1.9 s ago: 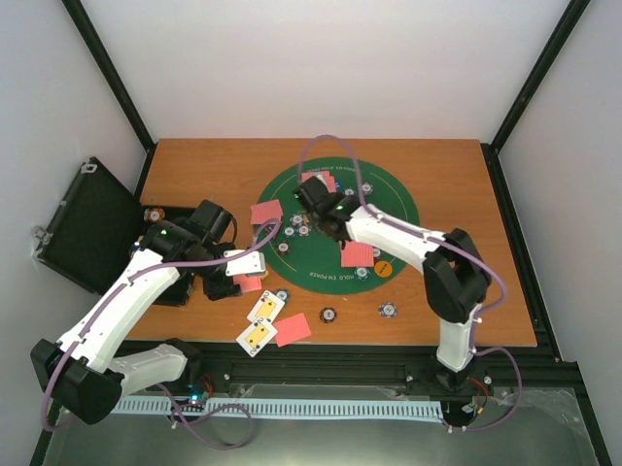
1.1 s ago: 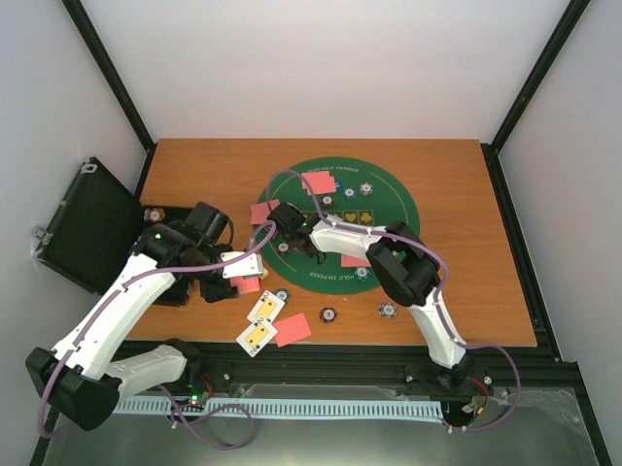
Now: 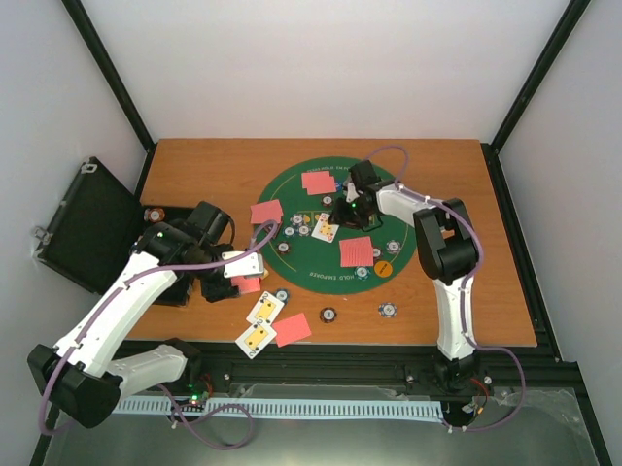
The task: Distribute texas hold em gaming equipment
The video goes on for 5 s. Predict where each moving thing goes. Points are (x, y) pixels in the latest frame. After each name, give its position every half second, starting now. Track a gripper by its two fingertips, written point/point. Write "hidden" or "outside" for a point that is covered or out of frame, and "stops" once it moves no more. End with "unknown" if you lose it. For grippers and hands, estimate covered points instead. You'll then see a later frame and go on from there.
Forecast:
red-suit playing card: (246, 282) (246, 282) (247, 282) (248, 281) (249, 280) (251, 279) (254, 277) (258, 276) (272, 264) (292, 244) (341, 194)
robot's right gripper: (328, 223)/(338, 226) (323, 215)/(332, 218) (285, 253)/(300, 258) (257, 269)/(271, 275) (240, 278)/(253, 284) (240, 276)/(252, 282) (249, 273)/(259, 278) (258, 268)/(263, 270) (270, 262)/(270, 262) (296, 244)/(296, 244) (342, 188)/(342, 188)

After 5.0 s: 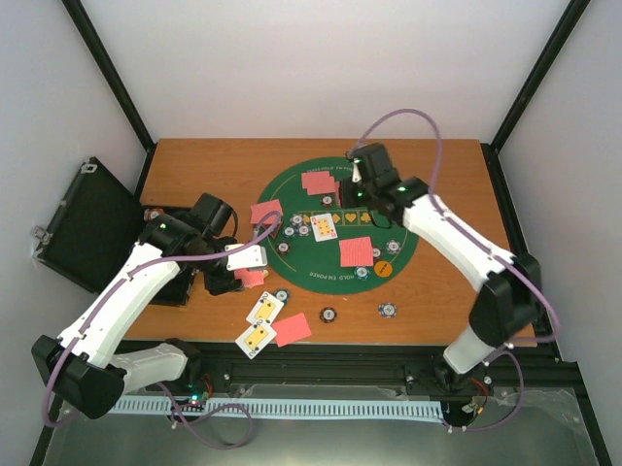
red-suit playing card: (341, 194) hidden hidden (341, 220) stops
teal and white poker chip: (362, 273) (362, 273) (362, 273) (362, 273) (362, 273) (362, 273) (362, 273) (362, 273) (362, 275) (363, 284) (363, 291)
robot's right gripper: (345, 189)/(345, 189) (342, 216)/(342, 216) (332, 217)/(332, 217) (328, 229)/(336, 220) (353, 210)/(366, 207) (355, 236)/(362, 235) (351, 228)/(356, 227) (350, 229)/(353, 229) (355, 244)/(357, 244) (349, 243)/(361, 242) (281, 253)/(301, 255)

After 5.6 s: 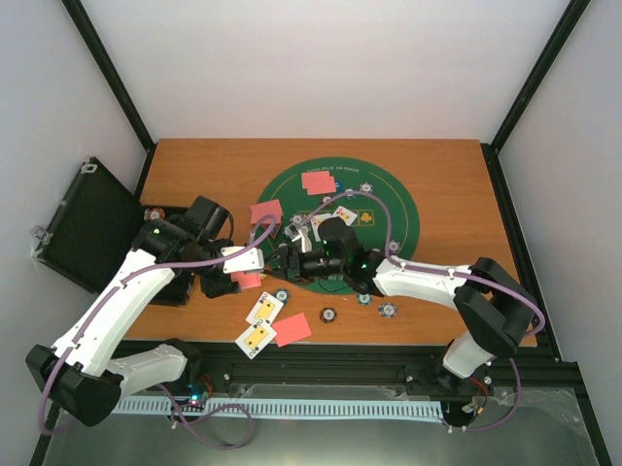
red-suit playing card: (246, 279) (246, 279) (247, 280) (254, 278) (262, 277) (294, 258) hidden hidden hidden hidden (351, 219)
robot's right gripper: (256, 268)/(270, 274) (235, 278)/(248, 283) (238, 276)/(248, 281) (248, 274)/(255, 277) (257, 275)/(259, 276) (284, 273)/(284, 273) (335, 205)/(335, 205) (358, 209)/(358, 209) (337, 225)/(351, 215) (293, 229)/(318, 230) (258, 268)/(279, 272)

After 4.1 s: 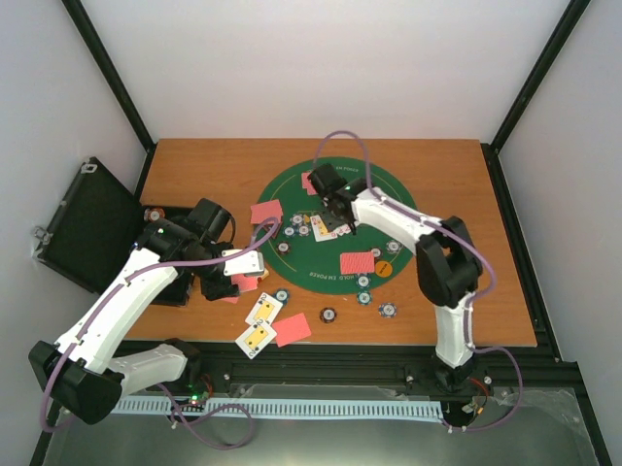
red-backed playing card: (244, 282) (244, 282) (245, 282) (246, 282) (247, 282) (254, 280) (266, 277) (293, 261) (354, 213) (370, 210) (367, 215)
robot's right gripper: (331, 219)/(348, 210) (279, 250)/(304, 251) (254, 268)/(274, 272) (232, 280)/(249, 286) (234, 280)/(245, 286) (249, 277)/(256, 281) (260, 275)/(262, 276) (287, 264)/(287, 264) (360, 209)/(360, 209) (364, 211)/(365, 211) (378, 215)/(390, 219)

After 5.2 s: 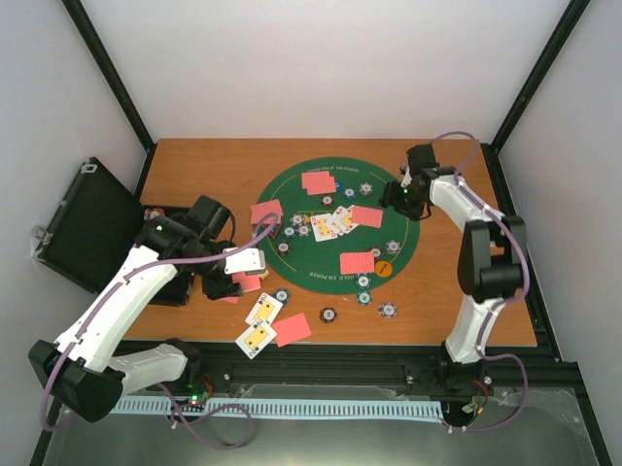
red-backed playing card: (246, 282) (248, 280) (250, 278) (252, 278) (255, 277) (263, 275) (277, 268) (345, 225) (369, 212) stops
deck of red-backed cards: (245, 282) (246, 281) (247, 280) (247, 280) (247, 280) (246, 280) (245, 280) (242, 283) (238, 286) (233, 288) (229, 290)
robot's left gripper: (239, 268)/(241, 294) (239, 268)/(242, 294) (242, 266)/(245, 292) (242, 266)/(245, 292) (243, 266)/(246, 291) (240, 265)/(243, 291) (238, 265)/(241, 290) (235, 268)/(239, 294) (219, 278)/(225, 301) stops
robot's right gripper: (378, 205)/(397, 212) (295, 248)/(314, 255) (257, 275)/(272, 279) (239, 275)/(251, 280) (246, 273)/(254, 278) (257, 270)/(261, 272) (269, 268)/(270, 268) (347, 220)/(347, 220) (377, 206)/(378, 206) (379, 214)/(385, 218) (386, 201)/(407, 211)

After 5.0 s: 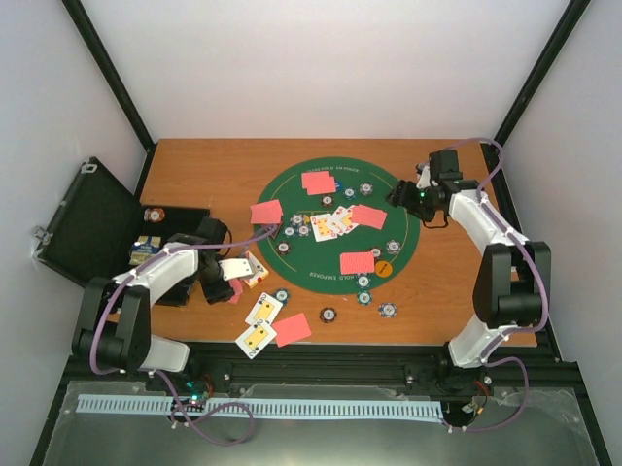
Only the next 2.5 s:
robot's left gripper: (220, 277)/(227, 299) (223, 252)/(237, 283) (230, 225)/(257, 246) (213, 216)/(245, 226) (190, 218)/(226, 220) (179, 213)/(213, 210)
robot's right gripper: (387, 200)/(408, 210) (399, 211)/(430, 225) (443, 225)/(478, 241) (441, 221)/(476, 232) (430, 215)/(466, 222) (426, 217)/(461, 222)

